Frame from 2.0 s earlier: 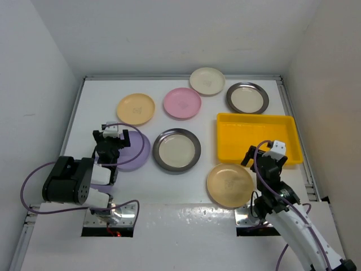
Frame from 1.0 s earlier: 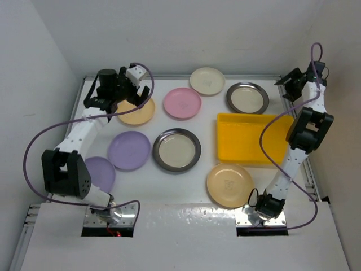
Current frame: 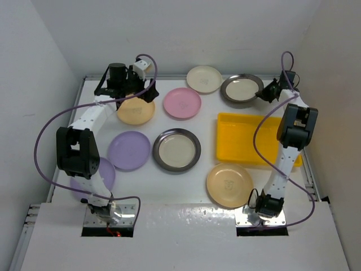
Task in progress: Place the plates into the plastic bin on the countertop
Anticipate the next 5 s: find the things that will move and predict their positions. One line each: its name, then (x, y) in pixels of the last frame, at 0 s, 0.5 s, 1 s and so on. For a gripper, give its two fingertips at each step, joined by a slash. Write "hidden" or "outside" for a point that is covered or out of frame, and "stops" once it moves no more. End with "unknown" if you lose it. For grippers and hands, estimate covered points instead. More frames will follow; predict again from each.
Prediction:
metal-rimmed plate: (242, 89) (257, 102) (259, 133) (257, 131) (256, 130) (255, 130) (249, 131) (255, 130) stops
metal-rimmed plate: (177, 150) (177, 150) (177, 150) (177, 150) (177, 150) (177, 150) (177, 150) (184, 148) (184, 148) (184, 149) (176, 156)
yellow plastic bin: (258, 139) (258, 139) (257, 137) (254, 132) (253, 130) (254, 131) (246, 131) (251, 130) (251, 130) (253, 130) (255, 130)
robot's left gripper: (146, 83)/(159, 93) (145, 91)/(157, 103) (147, 100)/(158, 112) (147, 99)/(158, 111) (146, 100)/(157, 112) (129, 103)/(144, 114) (124, 117)/(141, 128) (126, 118)/(142, 129) stops
robot's right gripper: (258, 94)/(258, 95) (281, 101)/(282, 101) (274, 146)/(275, 147) (271, 137)/(271, 138) (262, 123)/(280, 133) (199, 133)/(215, 133) (195, 143)/(208, 141) (212, 138)/(217, 138) (208, 130)/(221, 131) (188, 135)/(203, 132) (193, 149)/(194, 149)

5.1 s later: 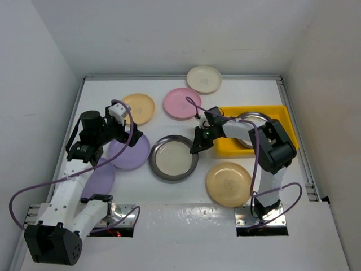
metal-rimmed plate: (174, 158) (200, 132) (258, 113) (256, 124) (256, 129) stops
tan plate: (230, 184) (230, 184) (230, 184) (230, 184) (230, 184) (230, 184) (230, 184) (226, 180) (222, 174) (210, 172) (230, 149)
robot's left gripper: (127, 121)/(142, 132) (127, 121)/(143, 132) (130, 122)/(144, 132) (131, 120)/(145, 129) (131, 119)/(145, 129) (132, 119)/(146, 129) (121, 121)/(138, 129) (113, 119)/(132, 127) (113, 124)/(132, 131) (112, 125)/(132, 132) (113, 128)/(132, 135)
robot's right gripper: (192, 152)/(193, 152) (214, 118)/(215, 119) (276, 122)/(276, 123) (273, 130)/(273, 131) (268, 132)/(276, 144) (266, 128)/(284, 136) (245, 165)/(263, 173) (244, 184)/(253, 188) (242, 182)/(243, 182) (236, 174)/(237, 174) (237, 129)/(238, 129)

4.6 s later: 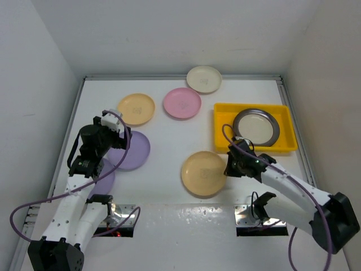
tan plate: (204, 173) (239, 141) (258, 125) (258, 128) stops
purple plate: (94, 178) (94, 178) (94, 178) (94, 178) (94, 178) (79, 160) (106, 138) (167, 124) (171, 130) (193, 124) (250, 111)
robot's left gripper: (112, 126)/(132, 133) (114, 131)/(133, 138) (116, 132)/(134, 140) (106, 124)/(123, 131) (70, 166)/(86, 168) (72, 173)/(72, 173) (84, 90)/(84, 90) (155, 108)/(155, 108) (160, 111)/(160, 111) (159, 106)/(168, 119) (123, 92)/(138, 99)
robot's right gripper: (226, 172)/(226, 172) (263, 122)/(263, 122) (275, 138)/(275, 139) (262, 130)/(277, 142) (246, 119)/(265, 127) (240, 122)/(258, 128) (220, 121)/(232, 121) (185, 113)/(200, 110) (193, 121)/(198, 120) (207, 123)/(207, 123) (271, 127)/(271, 128)

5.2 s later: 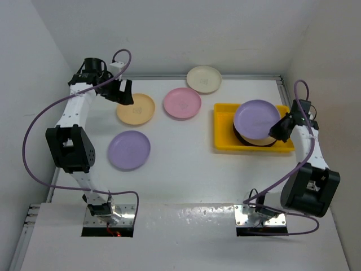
cream plate: (204, 79) (204, 79) (204, 79) (204, 79) (204, 79) (204, 76) (221, 63) (257, 117) (260, 128) stops
robot's left gripper: (119, 96)/(134, 102) (113, 103)/(128, 107) (113, 104)/(128, 109) (106, 113)/(121, 116) (103, 118)/(118, 120) (97, 120)/(112, 120) (98, 119)/(113, 120) (100, 118)/(115, 119) (102, 117)/(117, 119) (104, 124)/(119, 128) (112, 146)/(114, 147)
robot's right gripper: (271, 134)/(272, 135) (269, 131)/(276, 139) (266, 118)/(281, 128) (234, 72)/(242, 81) (213, 82)/(217, 89) (216, 87)/(217, 87) (234, 74)/(234, 74) (283, 127)/(283, 128) (280, 133)/(281, 134) (272, 128)/(287, 138) (260, 112)/(277, 120)

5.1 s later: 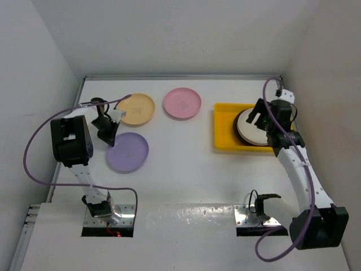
purple plate: (127, 152) (151, 139) (156, 136) (197, 121) (264, 120) (261, 123) stops
light orange plate: (136, 109) (136, 109) (136, 109) (136, 109) (136, 109) (136, 109) (136, 110) (140, 118) (162, 109) (172, 108) (218, 101)
robot's left gripper: (114, 146)/(114, 146) (135, 130)/(135, 130) (142, 124)/(142, 124) (127, 112)/(140, 119) (119, 112)/(133, 117) (117, 112)/(132, 117) (115, 110)/(123, 111) (126, 104)/(126, 104) (148, 94)/(148, 94) (151, 93)/(151, 93) (128, 85)/(144, 95)
robot's right gripper: (251, 114)/(267, 121) (178, 131)/(192, 129) (176, 133)/(177, 133) (225, 110)/(226, 110) (277, 133)/(277, 134) (271, 133)/(284, 144) (275, 120)/(291, 130) (230, 107)/(241, 109) (182, 103)/(191, 102) (185, 107)/(186, 107) (255, 107)/(255, 107)

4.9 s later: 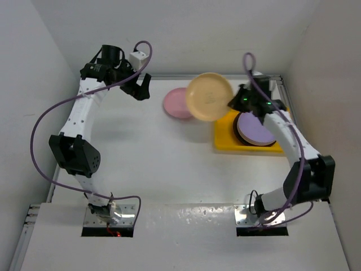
light orange plate: (209, 97) (255, 118) (261, 124) stops
pink plate: (182, 103) (182, 103) (182, 103) (182, 103) (182, 103) (182, 103) (179, 102) (222, 81) (252, 91) (256, 107) (260, 122)
robot's left gripper: (134, 86)/(149, 96) (125, 91)/(140, 99) (123, 90)/(139, 99) (122, 92)/(138, 99) (116, 94)/(132, 100) (116, 93)/(131, 100) (116, 94)/(131, 100) (115, 94)/(131, 100) (116, 96)/(131, 102) (115, 96)/(130, 102) (110, 99)/(126, 106)
robot's right gripper: (230, 104)/(230, 104) (281, 131)/(282, 132) (272, 128)/(285, 138) (211, 88)/(224, 96) (186, 101)/(195, 109) (192, 113)/(199, 120) (192, 113)/(192, 114) (213, 95)/(214, 95) (278, 127)/(278, 128) (271, 125)/(282, 137) (282, 125)/(299, 143)

